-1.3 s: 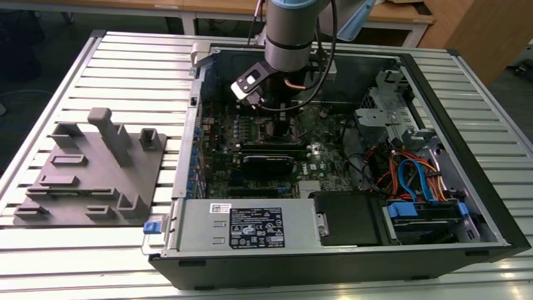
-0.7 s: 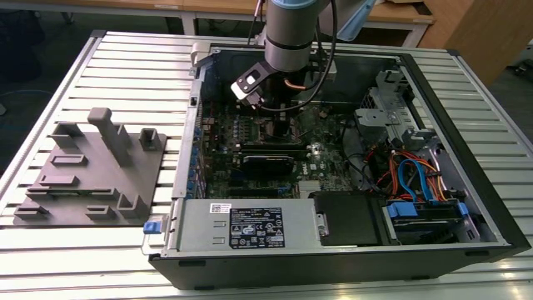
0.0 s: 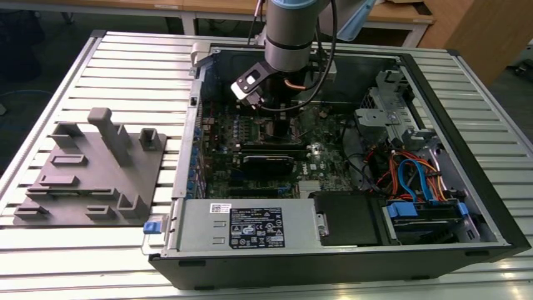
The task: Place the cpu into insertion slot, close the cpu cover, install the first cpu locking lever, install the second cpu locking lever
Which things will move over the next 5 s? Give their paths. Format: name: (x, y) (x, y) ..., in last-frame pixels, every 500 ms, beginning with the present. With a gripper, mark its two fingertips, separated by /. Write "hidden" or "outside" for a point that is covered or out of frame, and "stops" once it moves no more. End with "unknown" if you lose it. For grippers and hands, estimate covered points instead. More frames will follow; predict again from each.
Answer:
gripper: (277, 144)/(276, 126) (277, 144)/(276, 126) (277, 144)/(276, 125) (277, 142)/(276, 124) (276, 140)/(276, 123) (276, 138)/(276, 127) (276, 135)/(276, 130) stops

